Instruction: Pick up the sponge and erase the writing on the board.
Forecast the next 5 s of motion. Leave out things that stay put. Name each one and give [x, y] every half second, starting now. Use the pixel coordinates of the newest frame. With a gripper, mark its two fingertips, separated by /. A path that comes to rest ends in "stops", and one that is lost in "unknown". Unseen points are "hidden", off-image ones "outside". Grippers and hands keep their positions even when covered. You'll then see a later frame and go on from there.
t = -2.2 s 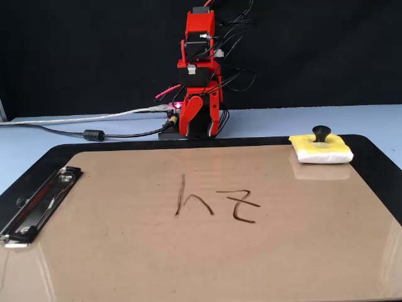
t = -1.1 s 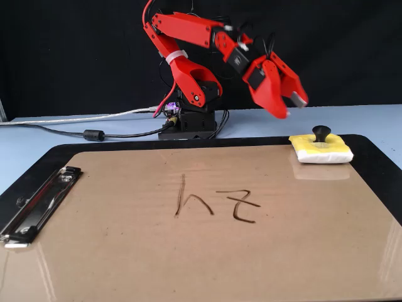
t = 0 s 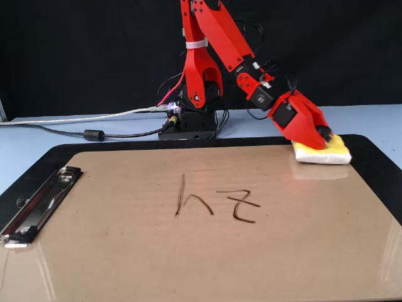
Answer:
yellow and white sponge with black knob: [321, 148] [268, 149] [215, 149] [172, 159] [176, 188] [186, 165] [196, 180] [218, 209] [218, 202] [218, 199] [228, 185]
red robot gripper: [323, 148]/[331, 137] [265, 148]/[277, 142] [208, 149]/[222, 147] [161, 157]/[180, 160] [162, 185]/[184, 186] [175, 163]/[195, 164] [183, 179]/[205, 180] [204, 210]/[229, 209] [204, 203]/[229, 202] [204, 201]/[228, 200] [217, 187]/[239, 186]

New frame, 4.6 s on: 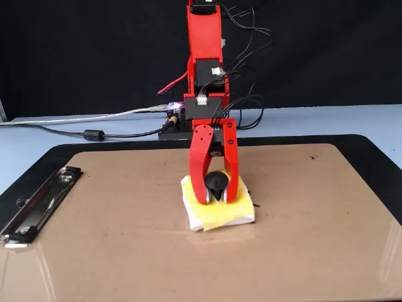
yellow and white sponge with black knob: [218, 200] [230, 181] [241, 189] [253, 196] [261, 200] [254, 190] [252, 187] [279, 147] [305, 133] [309, 144] [307, 144]
red robot gripper: [205, 203]/[228, 201] [220, 184]/[242, 182] [232, 190]/[254, 188] [244, 197]/[267, 194] [252, 201]/[276, 197] [246, 191]/[269, 187] [244, 188]/[267, 184] [276, 147]/[296, 141] [311, 134]/[323, 124] [274, 125]/[293, 119] [209, 107]/[239, 105]

